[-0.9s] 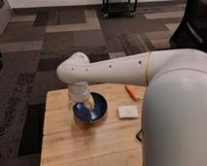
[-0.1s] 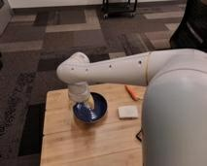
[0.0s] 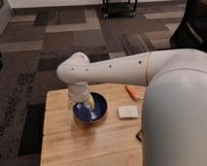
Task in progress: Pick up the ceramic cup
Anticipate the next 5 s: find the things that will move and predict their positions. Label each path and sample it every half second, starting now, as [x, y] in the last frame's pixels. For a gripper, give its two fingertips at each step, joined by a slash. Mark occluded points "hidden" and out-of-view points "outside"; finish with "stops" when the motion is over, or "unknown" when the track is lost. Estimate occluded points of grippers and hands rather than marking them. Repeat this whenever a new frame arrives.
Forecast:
robot's right gripper: [73, 109]/[93, 107] [73, 109]/[93, 107] [73, 109]/[93, 107] [73, 109]/[93, 107] [73, 109]/[93, 107] [73, 109]/[93, 107] [73, 109]/[93, 107] [73, 109]/[93, 107] [73, 109]/[93, 107] [77, 107]/[97, 106] [102, 101]/[123, 103]

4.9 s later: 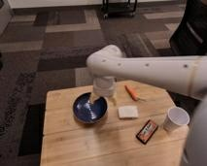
robot's right gripper: [95, 102]/[115, 103] [108, 99]/[129, 102] [108, 99]/[129, 102] [114, 100]/[135, 104] [140, 100]/[162, 107] [143, 100]/[165, 107] [149, 101]/[171, 110] [159, 104]/[180, 114] [158, 108]/[178, 118] [168, 115]/[170, 116] [168, 108]/[169, 109]

